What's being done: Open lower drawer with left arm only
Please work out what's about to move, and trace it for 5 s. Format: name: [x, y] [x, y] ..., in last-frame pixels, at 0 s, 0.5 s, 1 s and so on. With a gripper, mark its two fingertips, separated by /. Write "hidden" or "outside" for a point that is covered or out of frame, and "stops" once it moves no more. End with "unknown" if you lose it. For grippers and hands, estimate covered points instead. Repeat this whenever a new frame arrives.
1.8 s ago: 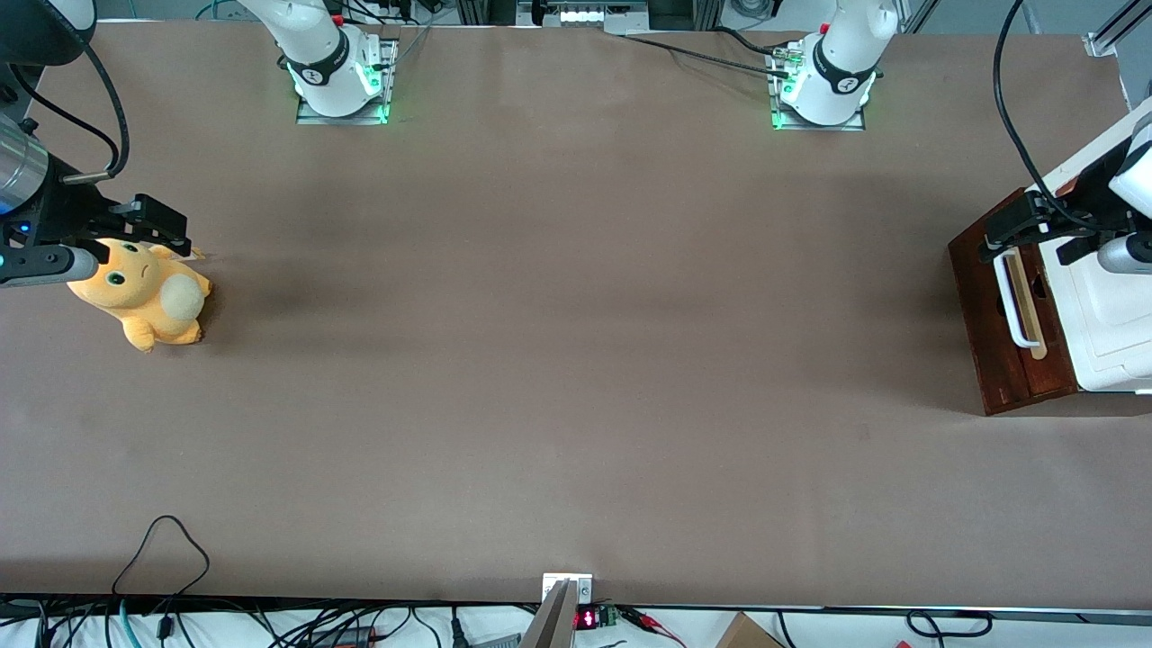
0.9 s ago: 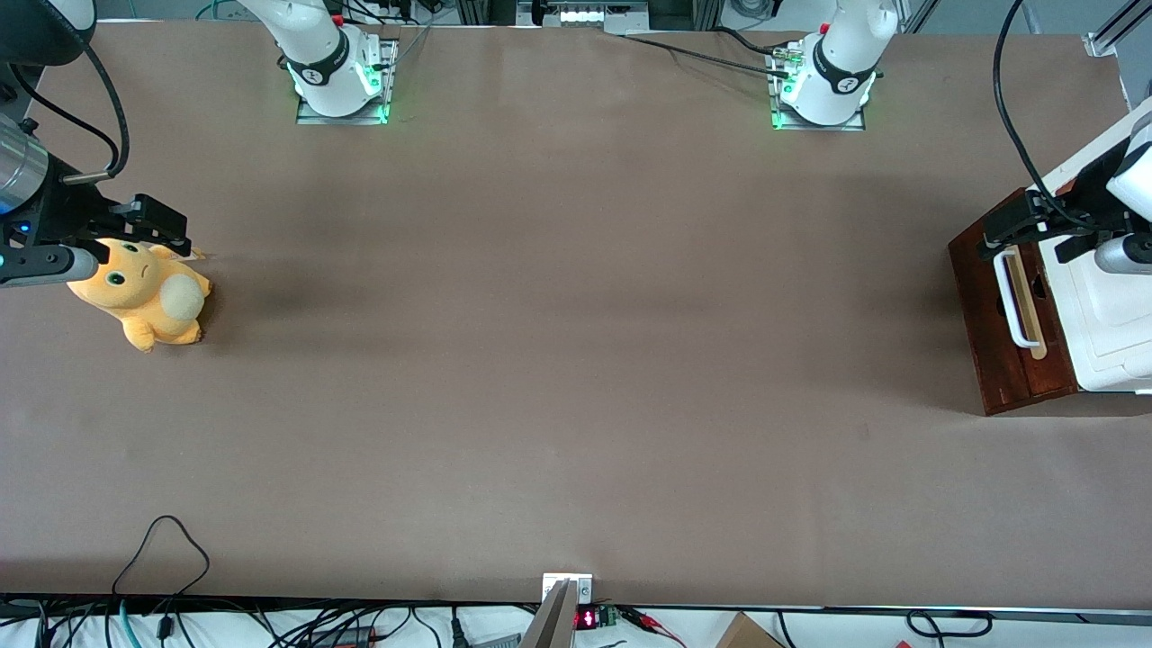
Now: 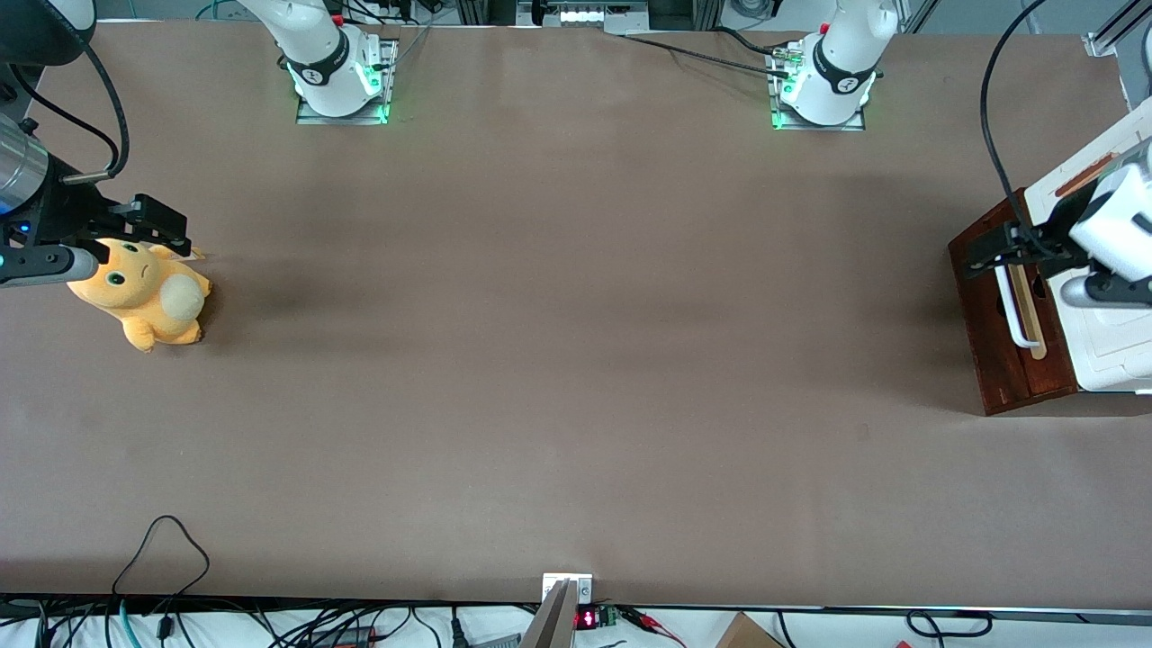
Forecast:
gripper: [968, 271]/[1040, 272] [949, 291]/[1023, 290] [922, 299]/[994, 297] [948, 301]/[1013, 299] [951, 300]/[1000, 298] [966, 305]/[1011, 306] [968, 308]/[1011, 310] [982, 308]/[1022, 307] [978, 308]/[1017, 305] [980, 304]/[1019, 300] [987, 304]/[1026, 300]

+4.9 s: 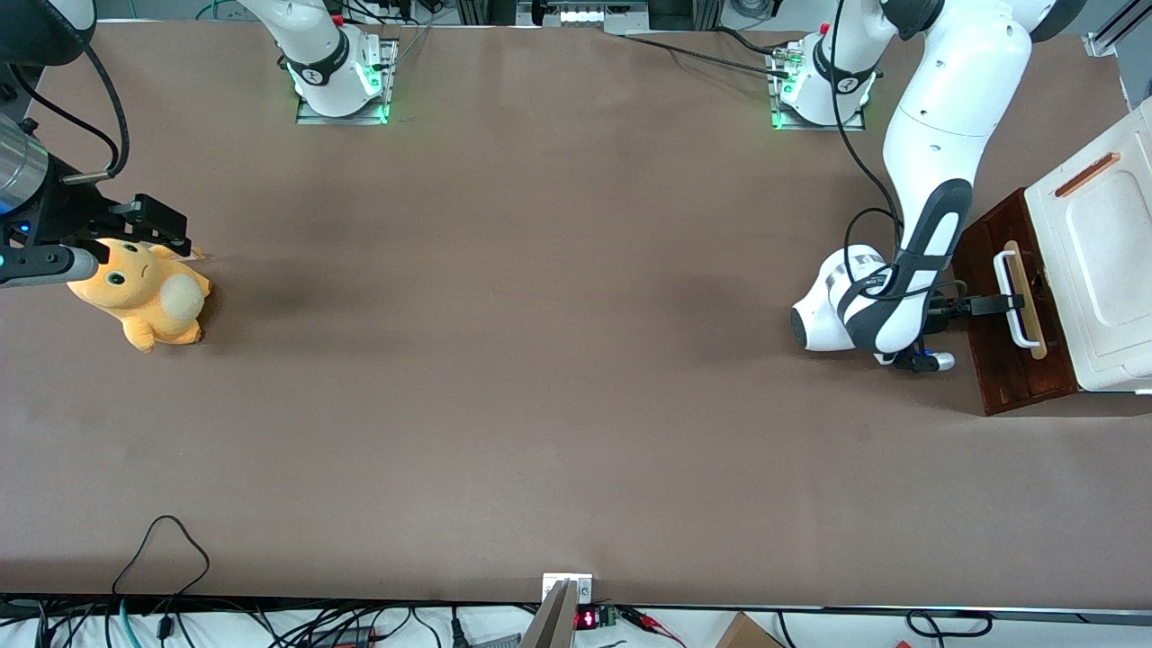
gripper: [985, 304]/[1025, 300] [992, 303]/[1031, 300] [998, 303]/[1033, 299] [1004, 301]/[1038, 297] [1007, 301]/[1038, 297] [1007, 301]/[1034, 298] [1010, 301]/[1033, 298] [1015, 297]/[1033, 295] stops

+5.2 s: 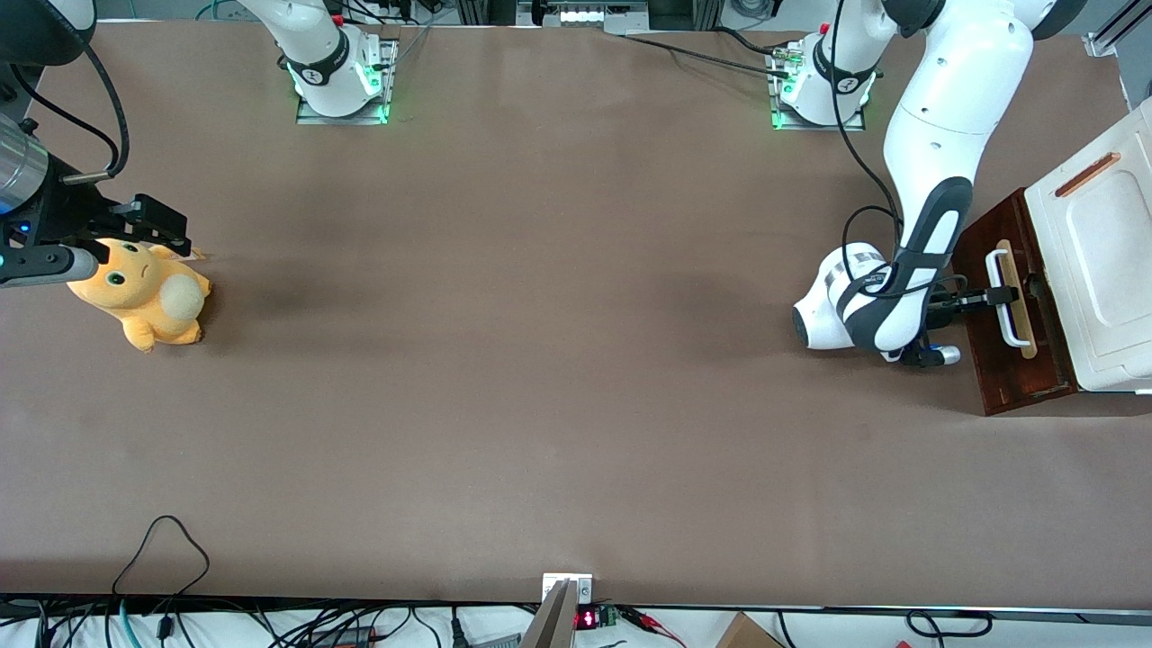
wooden drawer with white handle: [1060, 297] [1052, 297] [1044, 297] [1038, 297] [1032, 297] [1026, 297] [1022, 297] [1014, 297] [1008, 297] stops
gripper: [1015, 293]/[1023, 292] [1008, 293]/[1015, 292] [1001, 293]/[1008, 292] [991, 293]/[998, 292] [986, 292]/[993, 291] [980, 292]/[987, 291] [976, 292]/[983, 291] [969, 292]/[975, 291] [962, 291]/[968, 290] [957, 290]/[964, 289] [950, 285]/[958, 284]

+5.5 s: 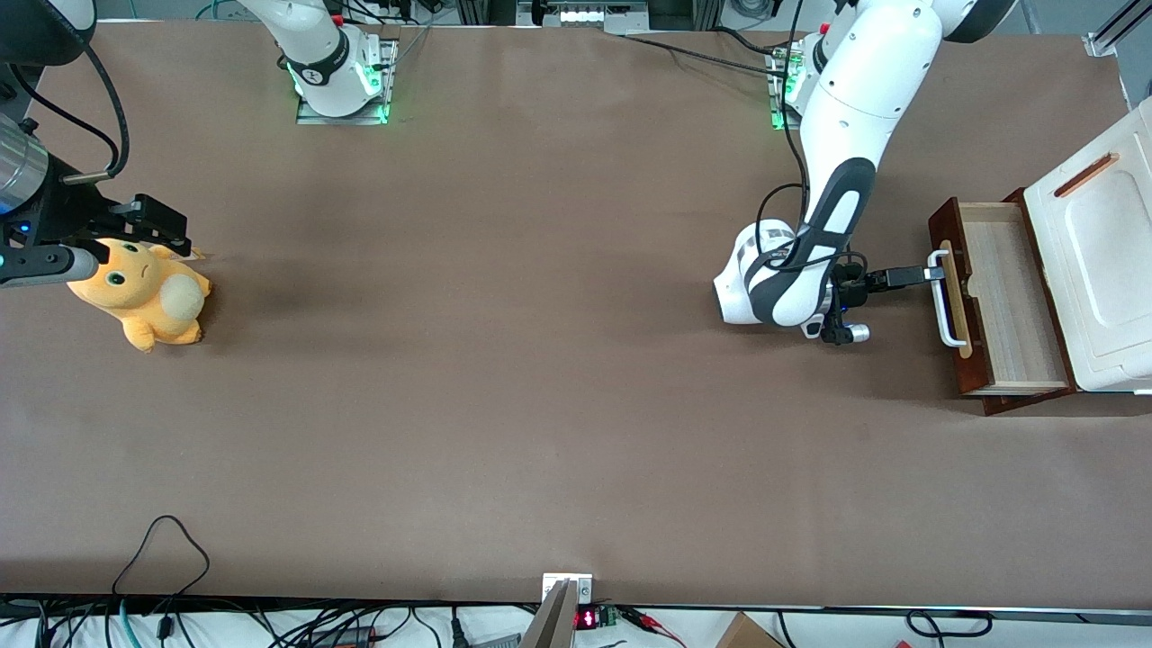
gripper: [919, 278]/[945, 273] [914, 278]/[947, 274] [911, 309]/[963, 307] [942, 319]/[1010, 313] [965, 323]/[1039, 307] [950, 332]/[1024, 326] [978, 303]/[1055, 309] [974, 286]/[1047, 288] [962, 282]/[1033, 284] [964, 264]/[1037, 268] [974, 260]/[1049, 262]

